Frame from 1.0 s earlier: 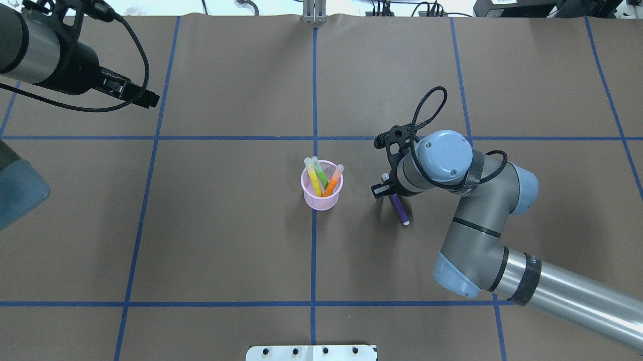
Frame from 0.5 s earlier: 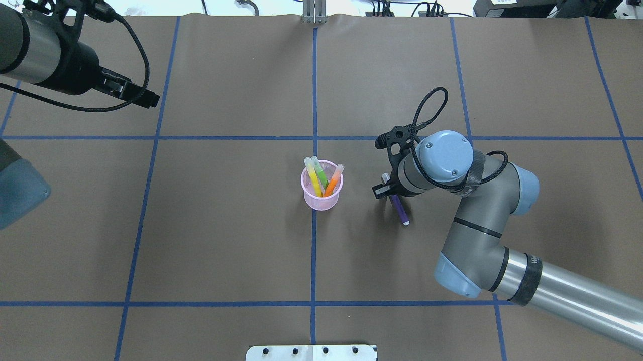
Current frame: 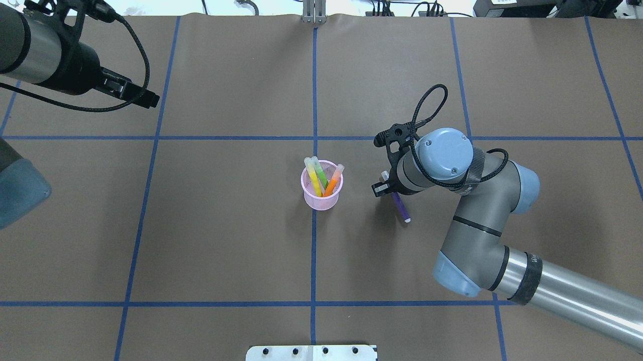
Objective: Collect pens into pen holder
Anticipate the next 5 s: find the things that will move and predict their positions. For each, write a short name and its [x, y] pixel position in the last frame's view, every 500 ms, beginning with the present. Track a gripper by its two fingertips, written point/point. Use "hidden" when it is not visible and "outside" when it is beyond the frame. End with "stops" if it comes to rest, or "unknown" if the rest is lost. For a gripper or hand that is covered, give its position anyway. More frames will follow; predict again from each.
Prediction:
purple pen: [397, 198] [385, 174] [370, 164] [355, 156] [341, 148] [331, 164] hidden [328, 183] stops
robot's left gripper: [117, 83]/[156, 102] [117, 85]/[156, 104] [117, 89]/[156, 106] [118, 91]/[156, 108] [117, 93]/[155, 109] [118, 93]/[156, 110] [119, 93]/[157, 110] [116, 97]/[155, 109] [100, 113]/[141, 120] [49, 136]/[91, 143] outside
robot's right gripper: [388, 191]/[394, 189] [378, 167]/[385, 165] [363, 109]/[370, 111] [336, 120]/[343, 123] [336, 135]/[344, 137] [327, 135]/[342, 138] [301, 134]/[344, 141] [326, 119]/[368, 123] [386, 89]/[429, 90] [467, 66]/[509, 61] [559, 59]/[600, 47]

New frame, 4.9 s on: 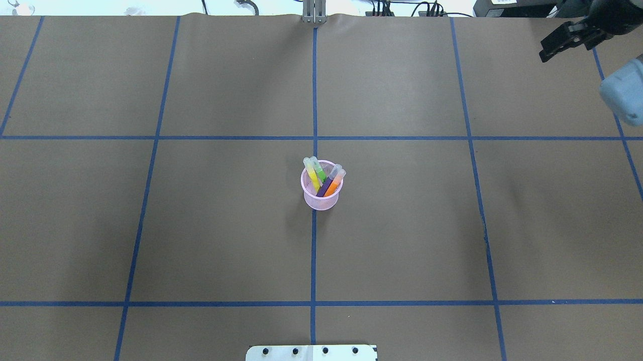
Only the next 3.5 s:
robot's right gripper: [545, 59]/[587, 48] [640, 81]/outside outside outside outside outside outside outside

